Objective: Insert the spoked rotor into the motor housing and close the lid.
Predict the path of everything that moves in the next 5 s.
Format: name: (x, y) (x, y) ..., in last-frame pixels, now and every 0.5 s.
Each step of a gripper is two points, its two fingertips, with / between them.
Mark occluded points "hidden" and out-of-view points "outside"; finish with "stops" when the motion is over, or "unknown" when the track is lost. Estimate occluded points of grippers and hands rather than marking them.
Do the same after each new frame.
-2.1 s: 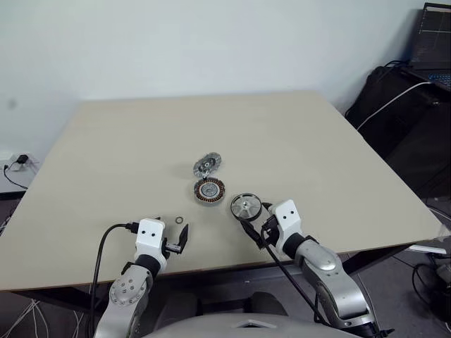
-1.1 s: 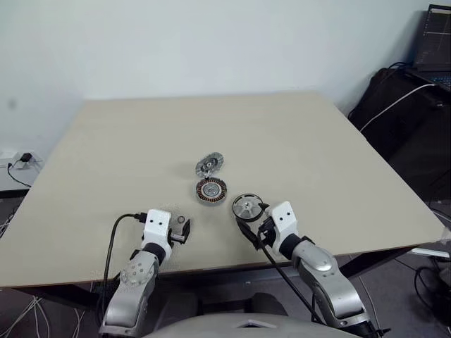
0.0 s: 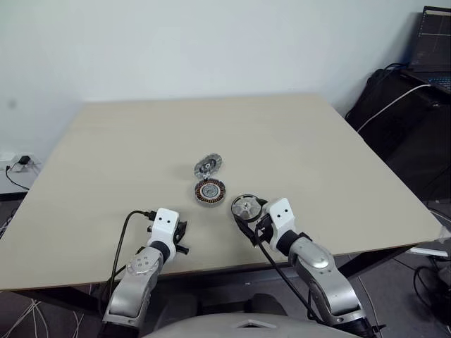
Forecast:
left gripper: (177, 220)/(183, 222) (187, 195)/(193, 197) (207, 186)/(212, 188) (208, 187)/(216, 190) (201, 187)/(217, 192) (192, 202)/(196, 202) (176, 219)/(180, 219) (178, 221)/(182, 222) stops
right gripper: (234, 215)/(256, 199) (232, 213)/(254, 198) (232, 213)/(254, 198) (232, 213)/(254, 198) (231, 211)/(254, 196) (226, 203)/(247, 190) (220, 193)/(229, 187) (209, 191)/(213, 189) (205, 191)/(209, 188) (202, 189)/(206, 187) (201, 189)/(206, 186)

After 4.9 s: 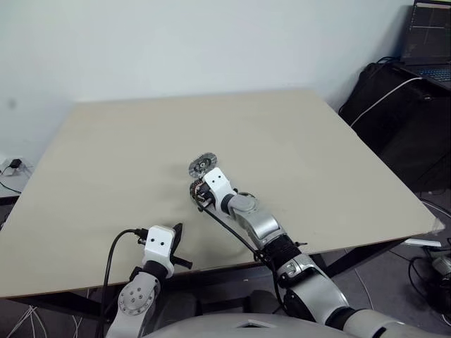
right gripper: (201, 189)/(205, 187) (204, 188)/(208, 185) (201, 189)/(205, 186) (199, 189)/(204, 187) (202, 189)/(206, 187) (220, 193)/(224, 190) (254, 206)/(268, 202) (242, 206)/(247, 203) (243, 207)/(246, 204) (245, 204)/(247, 201) (249, 199)/(252, 196)

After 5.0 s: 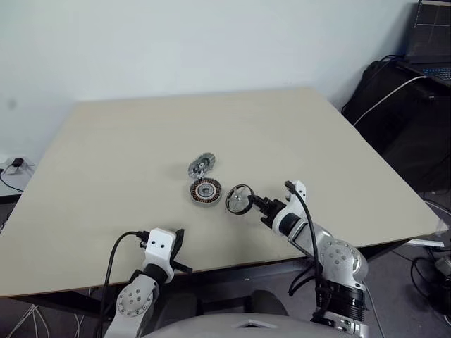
spoked rotor: (240, 199) (221, 191) (195, 179) (198, 182) (202, 187) (202, 189) (209, 192) stops
round gray motor lid: (202, 165) (202, 165) (209, 165) (208, 165) (207, 166) (206, 167) (215, 169) stops
left gripper: (180, 229)/(184, 229) (180, 230)/(184, 230) (180, 229)/(184, 229) (179, 232)/(183, 232) (180, 232)/(184, 232) (180, 230)/(183, 230) (179, 227)/(183, 227) (180, 222)/(184, 222) (179, 220)/(183, 220) (178, 220)/(182, 221) (179, 223)/(182, 224)
right gripper: (249, 199)/(252, 196) (229, 190)/(232, 187) (206, 178)/(209, 175) (210, 181)/(213, 177) (212, 185)/(215, 182) (210, 186)/(213, 183) (214, 189)/(217, 187) (211, 191)/(214, 187) (208, 189)/(212, 186) stops

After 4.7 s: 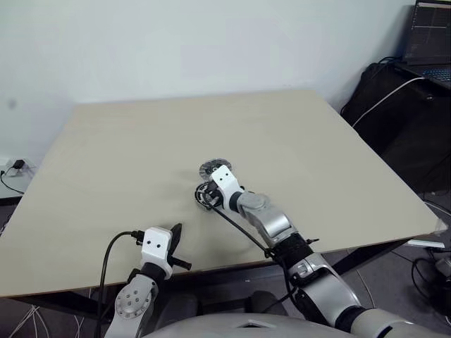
spoked rotor: (209, 194) (210, 194) (210, 194) (210, 194) (222, 200) (236, 207) (234, 211) (230, 214) (230, 213) (233, 213) (235, 211)
motor housing with copper coils: (209, 196) (210, 196) (210, 196) (210, 196) (222, 202) (234, 211) (233, 215) (230, 217) (230, 216) (233, 216) (235, 214)
round gray motor lid: (215, 169) (215, 169) (216, 169) (214, 170) (229, 177) (256, 189) (254, 191) (247, 192) (246, 192) (248, 194) (253, 193)
left gripper: (178, 223)/(182, 224) (179, 223)/(183, 224) (180, 224)/(183, 224) (182, 223)/(185, 223) (183, 219)/(187, 220) (187, 218)/(190, 219) (185, 224)/(189, 225) stops
right gripper: (207, 189)/(211, 186) (206, 192)/(210, 188) (206, 195)/(208, 190) (206, 197)/(207, 191) (220, 202)/(222, 196) (230, 207)/(235, 199) (221, 217)/(232, 197) (219, 229)/(232, 196) (233, 229)/(239, 201) (242, 220)/(245, 205) (243, 217)/(247, 207)

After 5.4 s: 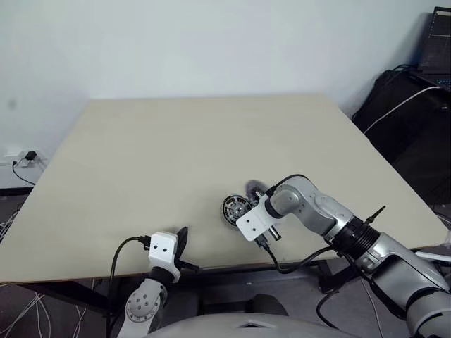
round gray motor lid: (258, 192) (266, 201) (268, 207) (258, 205) (257, 210) (256, 209) (256, 209) (256, 209) (256, 209) (257, 208) (254, 206)
right gripper: (245, 215)/(249, 208) (248, 218)/(251, 211) (245, 222)/(247, 215) (224, 213)/(228, 204) (216, 188)/(224, 174) (264, 196)/(273, 187) (266, 226)/(270, 221) (261, 239)/(264, 236) (264, 242)/(267, 238) (261, 230)/(265, 226) (257, 221)/(259, 218)

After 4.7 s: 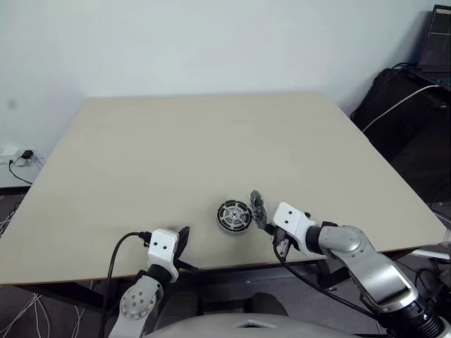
round gray motor lid: (259, 209) (250, 204) (248, 205) (247, 206) (241, 209) (235, 213) stops
right gripper: (264, 228)/(266, 225) (252, 216)/(255, 213) (246, 199)/(249, 196) (242, 180)/(244, 177) (241, 196)/(244, 193) (234, 208)/(236, 205) (229, 213)/(235, 206) (226, 215)/(238, 199) (223, 218)/(237, 199) (223, 219)/(236, 201) (223, 220)/(236, 203)

